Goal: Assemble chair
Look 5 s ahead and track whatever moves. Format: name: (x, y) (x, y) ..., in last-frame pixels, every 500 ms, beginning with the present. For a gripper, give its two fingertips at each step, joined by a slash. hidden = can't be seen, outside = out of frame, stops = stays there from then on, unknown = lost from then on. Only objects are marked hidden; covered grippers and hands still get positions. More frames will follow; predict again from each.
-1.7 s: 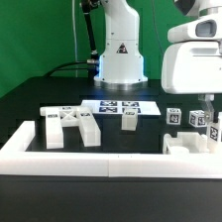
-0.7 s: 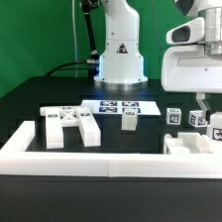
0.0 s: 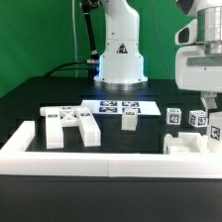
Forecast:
white chair seat: (196, 147) (195, 147) (195, 147) (195, 147) (195, 147) (191, 147) (181, 146) (176, 146) stops
white chair leg: (219, 134) (219, 134) (219, 134) (219, 134) (219, 134) (213, 134) (198, 133) (191, 133) stops
gripper: (216, 119)/outside (203, 119)/outside (204, 120)/outside (203, 121)/outside (214, 120)/outside (207, 120)/outside (193, 119)/(211, 121) (184, 118)/(200, 121) (170, 101)/(209, 106) (166, 96)/(204, 100) (134, 95)/(170, 97)

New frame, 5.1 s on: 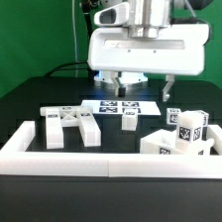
gripper: (126, 97)/(161, 99) (121, 99)/(156, 102) (104, 100)/(134, 103) (106, 100)/(138, 101) (108, 101)/(139, 101) (111, 105)/(141, 105) (107, 109)/(136, 110) (114, 114)/(144, 114) (114, 116)/(143, 116) (113, 120)/(143, 118) (118, 124)/(136, 126)

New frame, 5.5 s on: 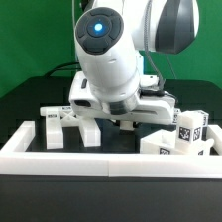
white chair leg: (128, 119) (128, 108) (128, 98) (130, 86) (132, 89) (136, 91) (141, 93) (140, 101) (147, 108) (153, 113) (153, 117)
gripper: (120, 124)/(133, 126) (117, 112)/(130, 113) (119, 93)/(134, 93) (121, 84)/(137, 83) (120, 82)/(136, 81) (127, 73)/(145, 73) (131, 77)/(149, 77) (130, 79)/(148, 79) (140, 90)/(158, 91) (145, 94)/(163, 94) (147, 97)/(165, 97)

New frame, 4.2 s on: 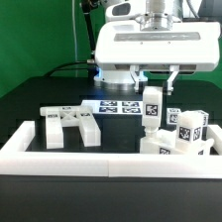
white chair leg: (189, 133) (188, 132) (187, 132) (186, 132) stops
white chair leg: (152, 111) (153, 114) (153, 118) (154, 120) (153, 120) (153, 120) stops
gripper: (144, 93)/(162, 93) (145, 94)/(162, 94) (147, 98)/(165, 99) (147, 103)/(164, 103) (145, 103)/(163, 104) (146, 103)/(163, 104) (135, 105)/(173, 107) (129, 100)/(168, 102) (126, 100)/(164, 101) (131, 105)/(169, 105) (131, 108)/(167, 107)

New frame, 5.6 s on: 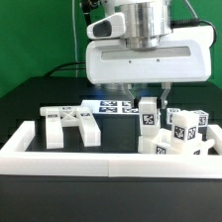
white chair seat: (174, 145) (177, 146) (180, 146) (183, 146) (183, 146) (183, 146) (183, 146) (181, 146) stops
white chair leg: (185, 132) (192, 132) (199, 132) (205, 133) (205, 133) (205, 133) (205, 133) (201, 133) stops
white chair leg: (149, 120) (152, 121) (155, 123) (160, 124) (160, 124) (160, 124) (160, 124) (157, 124) (157, 124) (159, 125) (160, 126)
gripper: (140, 108)/(157, 108) (142, 108)/(155, 110) (152, 109)/(158, 112) (155, 109)/(157, 113) (146, 107)/(168, 113) (139, 108)/(172, 111) (138, 110)/(176, 110) (144, 110)/(167, 110) (147, 110)/(164, 111) (151, 110)/(163, 113) (155, 111)/(159, 115)

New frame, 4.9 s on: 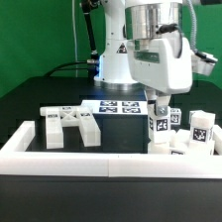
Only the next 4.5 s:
white chair leg: (202, 133) (202, 133) (203, 134) (203, 134) (203, 134) (202, 134) (202, 134) (205, 134) stops
white chair leg: (160, 126) (161, 126) (161, 127) (162, 127) (162, 127) (160, 127) (159, 127) (162, 128) (164, 129) (165, 129)
gripper: (155, 111)/(159, 115) (158, 111)/(157, 115) (154, 110)/(164, 117) (147, 111)/(178, 115) (142, 113)/(179, 115) (152, 113)/(168, 114) (152, 113)/(163, 116) (159, 113)/(162, 117) (161, 113)/(162, 118) (156, 112)/(174, 118)

